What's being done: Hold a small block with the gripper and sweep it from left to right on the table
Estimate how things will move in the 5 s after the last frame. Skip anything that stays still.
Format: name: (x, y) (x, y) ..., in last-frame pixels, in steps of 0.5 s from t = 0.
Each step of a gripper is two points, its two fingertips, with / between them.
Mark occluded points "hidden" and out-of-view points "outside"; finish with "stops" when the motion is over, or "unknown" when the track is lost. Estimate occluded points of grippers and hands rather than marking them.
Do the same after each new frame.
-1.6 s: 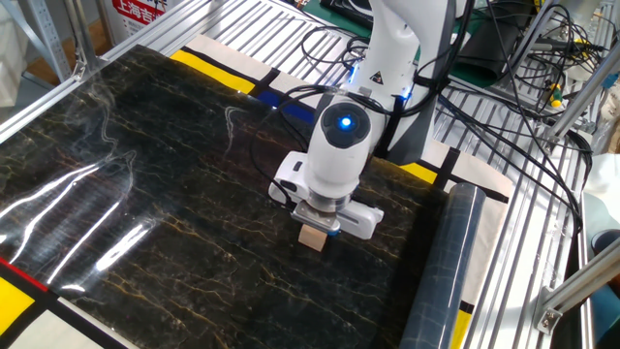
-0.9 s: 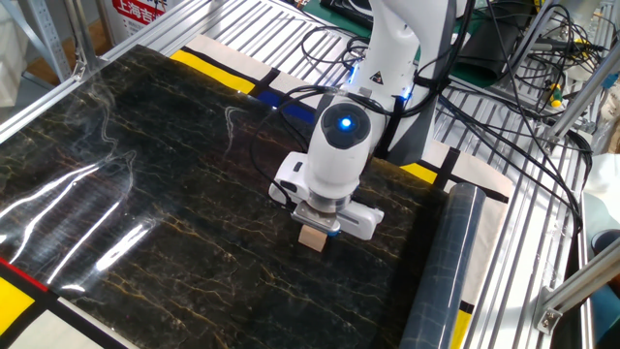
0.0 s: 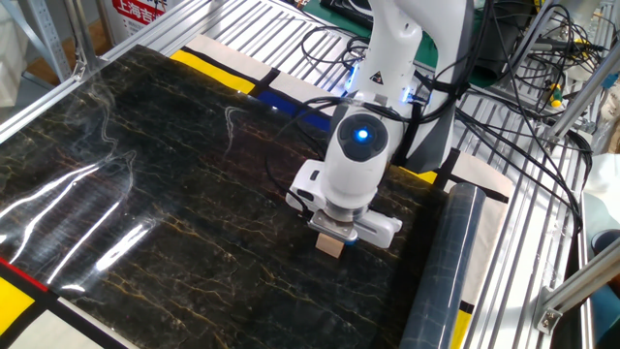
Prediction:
small wooden block: (332, 238) (327, 238) (321, 239) (319, 239) (320, 241) (325, 244) (338, 248) (353, 251) (348, 249) (326, 241) (317, 240)
gripper: (322, 235)/(343, 245) (321, 234)/(342, 244) (310, 232)/(332, 241) (309, 237)/(330, 247) (311, 239)/(332, 249) (319, 241)/(340, 252) (330, 245)/(352, 256) (346, 248)/(368, 259) (341, 247)/(362, 258) (314, 236)/(335, 246) (306, 239)/(328, 249)

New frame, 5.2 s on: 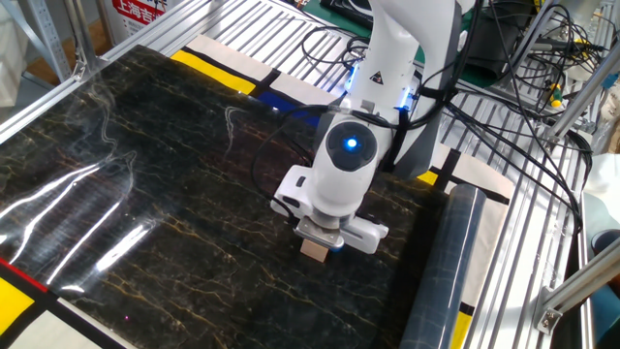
small wooden block: (318, 242) (321, 244) (325, 246) (331, 241) (332, 230) (334, 230) (339, 233) stops
gripper: (306, 239)/(328, 249) (307, 240)/(329, 250) (314, 243)/(336, 253) (322, 239)/(344, 249) (322, 226)/(343, 236) (323, 227)/(344, 237) (330, 231)/(352, 240) stops

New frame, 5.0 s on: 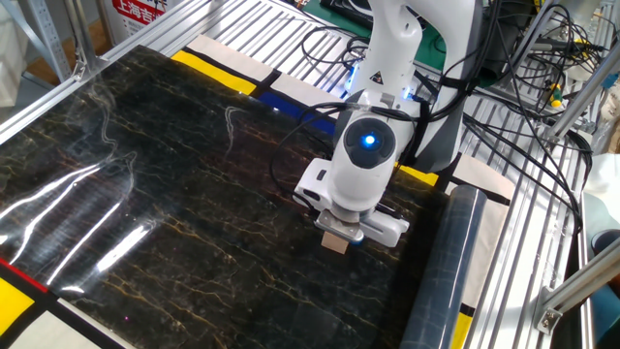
gripper: (329, 230)/(350, 240) (329, 230)/(350, 240) (319, 224)/(357, 241) (315, 209)/(354, 227) (310, 190)/(349, 208) (305, 186)/(344, 204) (305, 186)/(344, 204) (305, 186)/(344, 204) (326, 197)/(326, 197) (327, 196)/(327, 196) (325, 189)/(325, 189)

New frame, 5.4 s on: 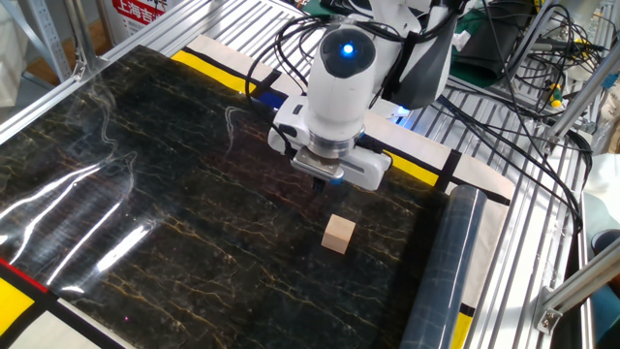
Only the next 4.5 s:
gripper: (319, 188)/(319, 188) (320, 187)/(320, 187) (303, 181)/(303, 181) (276, 173)/(276, 173) (249, 152)/(249, 152) (248, 143)/(248, 143) (254, 134)/(254, 134) (269, 128)/(269, 128) (267, 141)/(267, 141) (263, 153)/(263, 153)

